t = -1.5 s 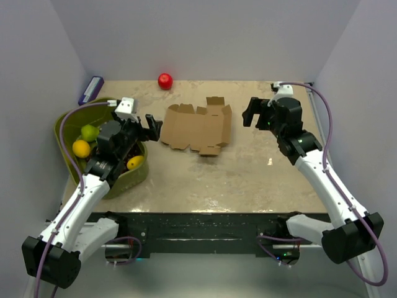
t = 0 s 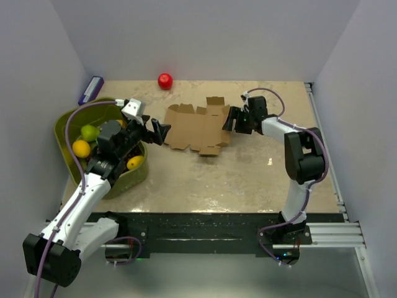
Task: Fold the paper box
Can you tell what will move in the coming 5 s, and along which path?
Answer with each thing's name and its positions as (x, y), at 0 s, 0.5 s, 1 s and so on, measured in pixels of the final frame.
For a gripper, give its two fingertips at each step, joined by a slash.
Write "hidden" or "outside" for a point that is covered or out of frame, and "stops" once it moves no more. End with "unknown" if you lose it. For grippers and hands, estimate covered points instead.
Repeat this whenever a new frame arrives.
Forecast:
brown cardboard box blank: (198, 127) (201, 119) (201, 120) (198, 136) (194, 148) (197, 150) (203, 145) (205, 139) (208, 140) (211, 145) (212, 145)
robot's left gripper: (150, 117)/(170, 125) (157, 118)/(175, 128) (160, 75)/(179, 92) (161, 93)/(178, 111) (160, 103)/(176, 120) (170, 118)/(170, 118) (165, 127)/(165, 127) (163, 133)/(163, 133) (170, 135)/(170, 135) (172, 139)/(172, 139) (173, 139)/(173, 139)
robot's right gripper: (224, 128)/(236, 130) (224, 123)/(224, 123) (232, 103)/(232, 103) (225, 125)/(225, 125) (216, 135)/(216, 135) (217, 134)/(217, 134) (212, 125)/(229, 116) (200, 119)/(214, 121) (194, 115)/(207, 126) (200, 119)/(212, 129) (200, 163)/(207, 164)

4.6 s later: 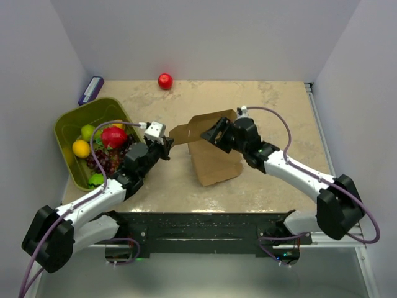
brown cardboard box blank: (212, 146) (212, 145) (211, 155) (211, 151) (211, 148) (210, 147) (211, 147) (212, 147) (214, 145) (215, 143) (207, 136)
robot's left gripper: (172, 138)/(172, 138) (173, 140)/(173, 140) (173, 141)/(173, 141) (175, 143)/(175, 143) (176, 148)/(176, 148) (173, 150)/(173, 150) (173, 150)/(173, 150) (174, 151)/(174, 151) (178, 151)/(178, 151) (181, 155)/(181, 155) (178, 152)/(178, 152)
robot's right gripper: (201, 134)/(212, 141) (196, 167)/(202, 168) (184, 173)/(189, 173) (186, 170)/(194, 170) (186, 167)/(195, 167) (188, 168)/(203, 166) (185, 164)/(195, 161) (193, 159)/(196, 158) (198, 156)/(202, 155) (200, 157)/(210, 154) (205, 143)/(221, 142)

